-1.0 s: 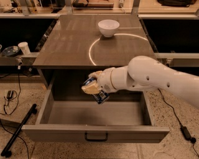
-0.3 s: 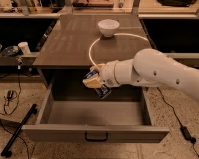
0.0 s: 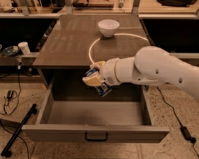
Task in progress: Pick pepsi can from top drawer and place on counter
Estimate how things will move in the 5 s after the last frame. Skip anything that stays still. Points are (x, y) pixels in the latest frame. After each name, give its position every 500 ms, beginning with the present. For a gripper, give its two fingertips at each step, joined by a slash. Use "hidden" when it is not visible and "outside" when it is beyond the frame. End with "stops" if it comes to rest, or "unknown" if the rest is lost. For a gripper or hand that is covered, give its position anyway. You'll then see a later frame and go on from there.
blue Pepsi can: (98, 82) (98, 78) (99, 71) (101, 65) (102, 62) (102, 59) (101, 58) (102, 52) (103, 49) (105, 47) (104, 47)
robot gripper: (83, 79)/(90, 66) (83, 75)/(90, 62) (83, 69)/(91, 55) (85, 64)/(92, 50) (86, 60)/(93, 46) (87, 58)/(94, 44) (85, 57)/(92, 43) (86, 51)/(93, 37) (88, 48)/(94, 34) (91, 46)/(97, 33) (90, 45)/(96, 33)

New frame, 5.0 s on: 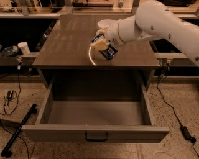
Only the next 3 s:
blue Pepsi can: (104, 47) (106, 46) (108, 45) (108, 45) (108, 45) (107, 46) (105, 48)
robot gripper: (90, 45)/(96, 33) (93, 44)/(99, 32) (95, 43)/(101, 32) (95, 43)/(101, 32) (95, 43)/(101, 32) (94, 49)/(105, 28) (93, 54)/(110, 25)

